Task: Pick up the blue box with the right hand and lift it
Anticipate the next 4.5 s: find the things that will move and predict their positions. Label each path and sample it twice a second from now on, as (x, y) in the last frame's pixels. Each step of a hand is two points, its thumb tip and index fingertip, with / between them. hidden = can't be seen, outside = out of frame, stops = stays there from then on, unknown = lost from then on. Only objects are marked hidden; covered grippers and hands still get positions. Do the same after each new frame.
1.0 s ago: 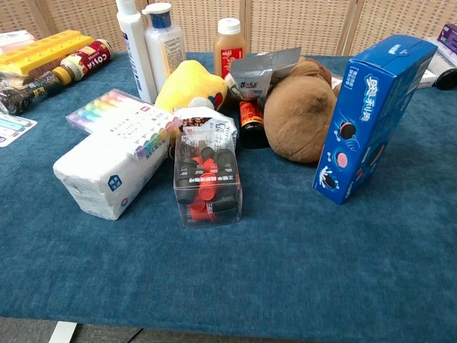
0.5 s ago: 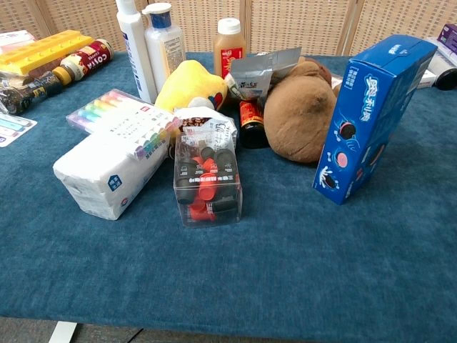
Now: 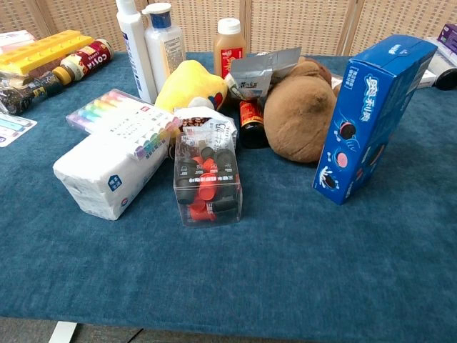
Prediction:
blue Oreo box: (371, 116) (371, 116) (371, 116) (370, 116) (366, 115) (367, 115) (369, 117) (372, 106) (373, 52) (371, 0)
right robot hand: outside (426, 142)/(431, 69) (398, 132)/(422, 65) (374, 124)/(411, 60) (360, 118)/(402, 58) (360, 114)/(404, 54) (360, 98)/(409, 47) (365, 79)/(414, 33) (369, 56)/(421, 9) outside

